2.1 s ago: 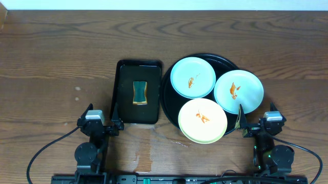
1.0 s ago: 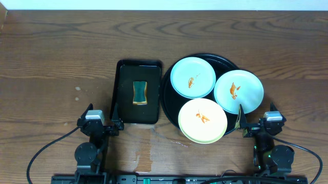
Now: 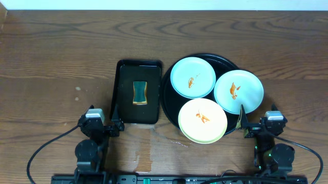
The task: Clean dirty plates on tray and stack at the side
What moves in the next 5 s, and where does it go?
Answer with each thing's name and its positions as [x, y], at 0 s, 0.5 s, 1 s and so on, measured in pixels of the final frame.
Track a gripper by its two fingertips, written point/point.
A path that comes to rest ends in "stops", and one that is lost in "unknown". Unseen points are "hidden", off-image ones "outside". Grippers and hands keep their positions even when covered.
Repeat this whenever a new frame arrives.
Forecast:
robot's left gripper: [92, 107]/[116, 105] [93, 100]/[116, 99] [97, 99]/[120, 98] [100, 89]/[122, 88] [119, 87]/[139, 89] [132, 92]/[149, 95] [134, 93]/[146, 95] [135, 93]/[143, 94] [138, 93]/[139, 93] [137, 88]/[138, 89] [137, 89]/[138, 90]
robot's right gripper: [241, 106]/[270, 105] [241, 103]/[269, 103] [233, 97]/[258, 98] [227, 101]/[247, 101] [219, 110]/[233, 111] [221, 116]/[230, 117] [219, 115]/[228, 116] [218, 117]/[225, 118] [221, 118]/[222, 118] stops

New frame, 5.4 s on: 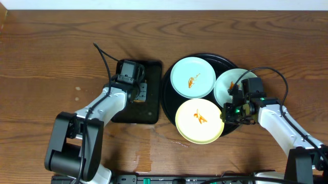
green and yellow sponge: [139, 90] [138, 83] [137, 76] [136, 68] [136, 71] [136, 74] [146, 81] [170, 92] [194, 103] [207, 111] [210, 116]
robot's left gripper: [134, 89]/[142, 90] [137, 90]/[138, 90] [137, 78]/[138, 78] [132, 68]/[134, 68] [131, 64]/[132, 64] [131, 64]/[132, 64] [139, 88]/[140, 88] [157, 80]/[158, 80] [194, 101]/[195, 102] [208, 113]/[209, 113] [209, 116]/[210, 116]

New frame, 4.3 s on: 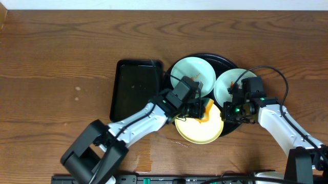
green and yellow sponge: [206, 109] [209, 114] [202, 112] [191, 102] [168, 91] [136, 83] stops
yellow plate: [199, 121] [199, 121] [198, 121] [198, 121] [199, 120] [200, 120] [200, 118] [206, 117] [209, 117] stops
robot's left gripper: [204, 109]/[205, 110] [210, 115]/[211, 115] [204, 115]/[205, 114] [187, 105]/[188, 105] [162, 90]/[163, 90] [131, 81]/[132, 80] stops
robot's right gripper: [221, 115]/[221, 115] [221, 115]/[221, 115] [221, 115]/[221, 115] [220, 115]/[220, 115] [219, 117]/[223, 118] [220, 123]/[220, 123] [219, 115]/[219, 115] [225, 94]/[225, 94] [225, 107]/[229, 106] [225, 114]/[231, 115] [233, 113]/[239, 114]

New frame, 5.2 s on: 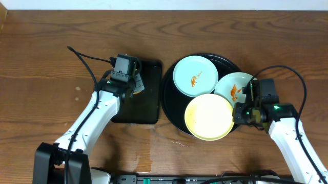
yellow plate: [209, 117] [208, 114] [206, 111] [208, 100] [206, 105] [202, 107] [200, 109] [201, 106] [204, 99] [205, 94] [200, 86]
robot's right gripper: [233, 114]/[239, 116] [228, 122]/[233, 123] [229, 119]/[229, 119] [231, 97]/[231, 97] [229, 99]/[229, 99] [224, 102]/[224, 102] [225, 105]/[225, 105] [224, 105]/[224, 105] [229, 90]/[229, 90] [226, 82]/[226, 82] [218, 77]/[218, 77]

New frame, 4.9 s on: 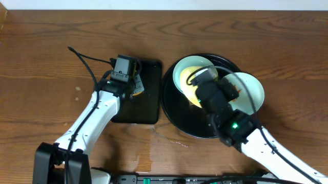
yellow plate: [199, 87] [202, 83] [221, 74] [251, 74] [287, 80] [297, 85] [292, 88] stops
light blue plate: [239, 94] [239, 94] [239, 94] [239, 94] [239, 94] [239, 94] [239, 94] [239, 94] [239, 95] [237, 99] [224, 103]
robot's right gripper: [218, 78]/[218, 78] [222, 74]/[222, 74] [236, 74]/[236, 74] [300, 81]/[300, 81] [326, 105]/[326, 105] [311, 98]/[314, 102] [269, 95]/[276, 101] [261, 100]/[266, 105] [257, 104]/[259, 105] [257, 108]/[257, 108] [244, 107]/[244, 107]

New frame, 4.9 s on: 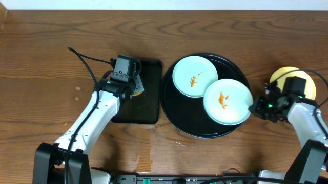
green and yellow sponge: [136, 85] [161, 80] [189, 95] [192, 100] [195, 106] [194, 106] [191, 103] [191, 103] [191, 103] [191, 103] [180, 95]
light blue plate: [228, 102] [207, 110] [202, 112] [200, 109] [197, 106] [194, 103] [191, 100] stops
robot's left gripper: [131, 84]/[132, 83] [158, 79]/[159, 79] [186, 95]/[187, 95] [210, 113]/[211, 113] [197, 111]/[198, 110] [188, 102]/[189, 102] [187, 101]/[188, 101] [187, 101]/[188, 101] [187, 101]/[188, 101] [186, 101]/[187, 101] [176, 92]/[177, 92]
robot's right gripper: [249, 108]/[249, 108] [229, 111]/[229, 111] [224, 112]/[224, 112] [224, 112]/[224, 112] [225, 112]/[225, 112] [225, 113]/[225, 113] [214, 103]/[219, 103] [212, 102]/[216, 102] [210, 103]/[212, 103] stops

